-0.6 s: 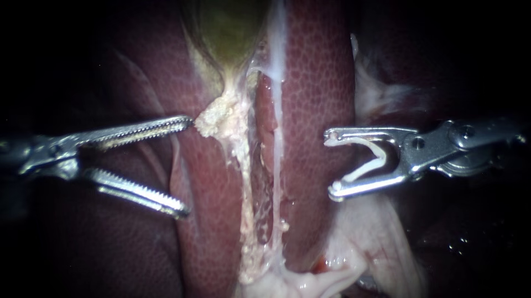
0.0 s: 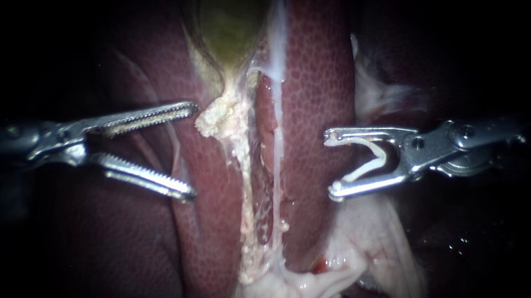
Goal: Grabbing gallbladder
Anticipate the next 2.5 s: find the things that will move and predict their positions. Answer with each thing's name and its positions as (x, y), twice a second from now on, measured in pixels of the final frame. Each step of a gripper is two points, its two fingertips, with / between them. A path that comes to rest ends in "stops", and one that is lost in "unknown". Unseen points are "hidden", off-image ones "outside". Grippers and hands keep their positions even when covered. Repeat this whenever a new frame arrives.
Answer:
green gallbladder: (229, 48) (230, 47) (231, 47) (228, 45) (222, 43) (219, 41)
left gripper: (195, 108)/(193, 195) (215, 117)/(214, 171) (234, 127)/(234, 146) (225, 118)/(225, 124) (198, 96)/(198, 103) (181, 84)/(181, 90)

